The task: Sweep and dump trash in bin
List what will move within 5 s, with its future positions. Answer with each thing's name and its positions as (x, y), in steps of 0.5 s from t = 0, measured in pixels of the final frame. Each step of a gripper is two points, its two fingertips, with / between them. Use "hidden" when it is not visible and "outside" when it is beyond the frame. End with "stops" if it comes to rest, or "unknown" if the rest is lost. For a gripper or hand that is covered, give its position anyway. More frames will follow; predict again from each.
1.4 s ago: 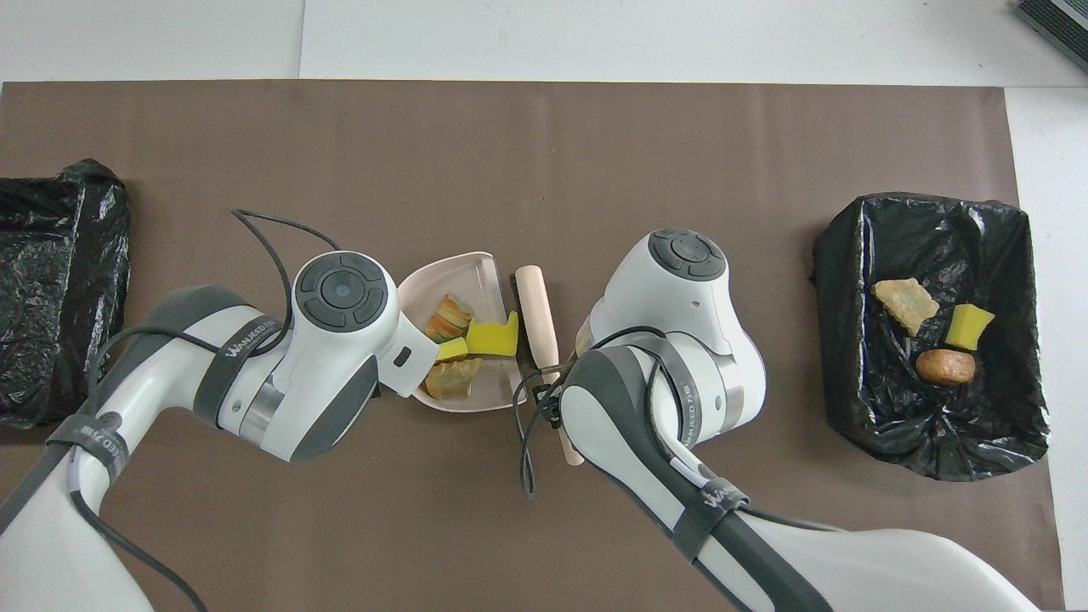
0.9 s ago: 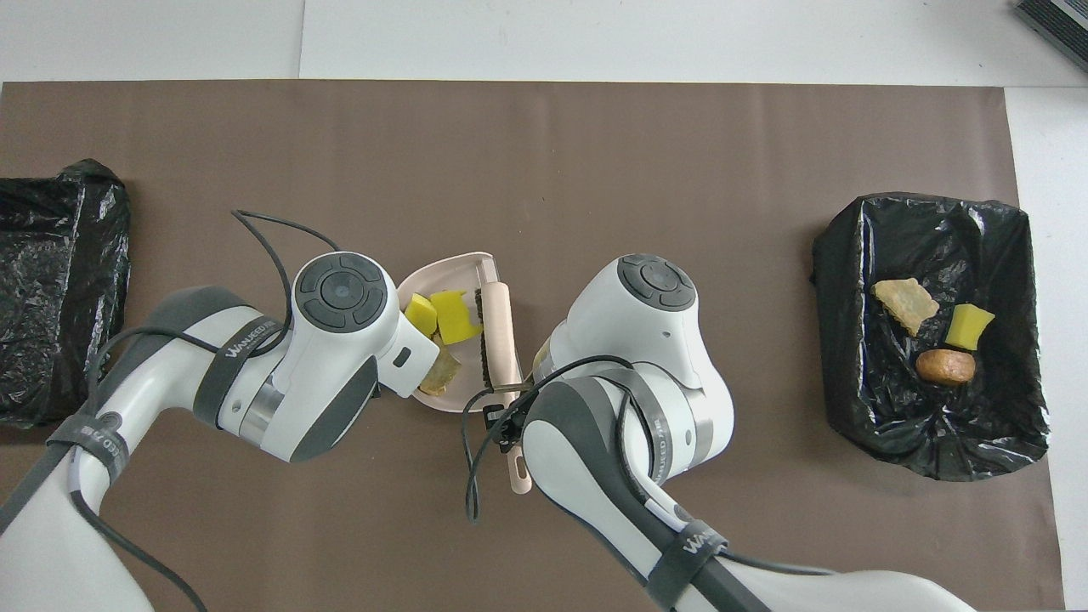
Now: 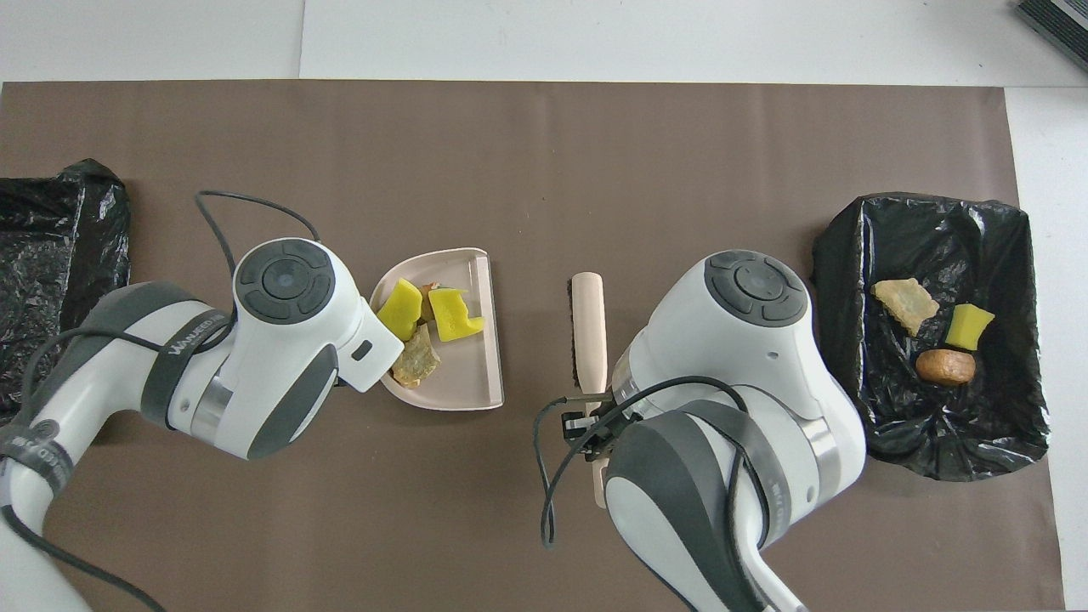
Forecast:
beige dustpan: (416, 332) (280, 318) (111, 264) (36, 266) (3, 272) hidden hidden hidden (25, 235) (175, 192) (329, 197)
beige hand brush: (593, 389) (593, 428) (543, 491) stops
curved yellow sponge piece: (454, 315) (323, 304) (151, 248) hidden hidden hidden (15, 305) stops
yellow sponge chunk: (400, 309) (253, 292) (71, 241) hidden hidden hidden (7, 265) (12, 260) hidden (12, 260) hidden
tan bread piece: (415, 357) (279, 350) (116, 305) hidden hidden hidden hidden hidden hidden hidden hidden
orange-brown food scrap: (427, 303) (308, 284) (135, 224) hidden hidden hidden hidden hidden hidden hidden hidden
robot's left gripper: (341, 348)/(340, 326) (182, 343)/(181, 317) outside outside outside outside outside outside outside (77, 231)/(68, 205) (322, 265)/(302, 251)
robot's right gripper: (611, 450)/(591, 451) (605, 487)/(584, 485) (552, 560)/(531, 559) (550, 548)/(531, 548) (547, 556)/(528, 556) (549, 549)/(529, 549) (565, 527)/(500, 531) (605, 458)/(534, 457) (755, 356)/(675, 350) (959, 294)/(872, 290) (1075, 324)/(974, 321)

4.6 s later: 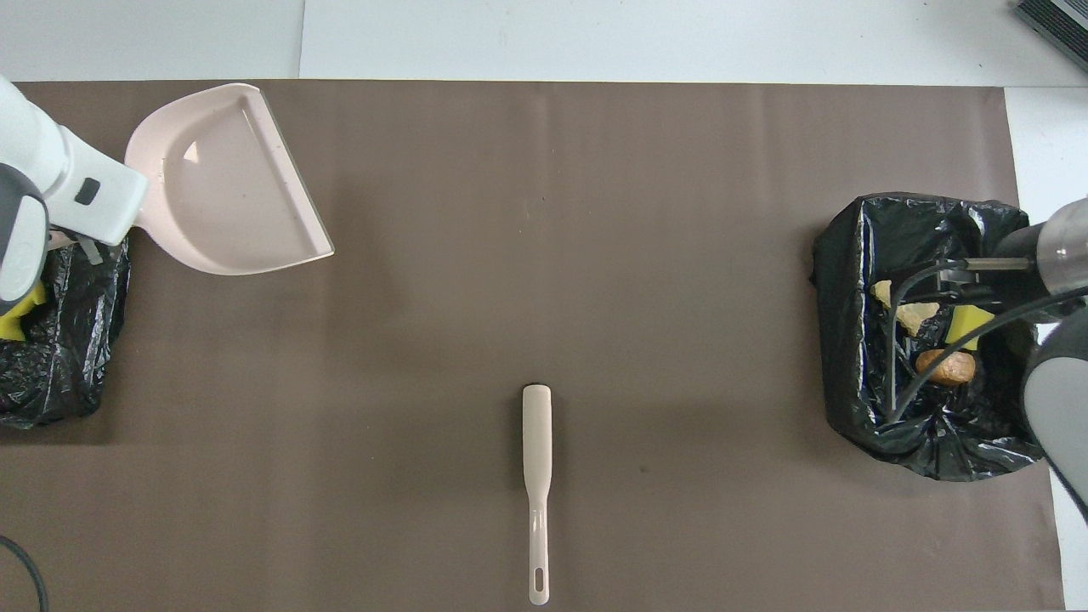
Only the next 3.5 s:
beige dustpan: (202, 187) (350, 199) (473, 199) (505, 216) (522, 228) stops
robot's left gripper: (116, 234)/(104, 209) (340, 269)/(320, 256) (450, 258)/(427, 254) (510, 266)/(489, 264) (527, 271)/(505, 269) (526, 242)/(460, 241) (391, 237)/(310, 234) (213, 288)/(114, 277)
robot's right gripper: (993, 299)/(902, 296) (1071, 323)/(970, 321) stops

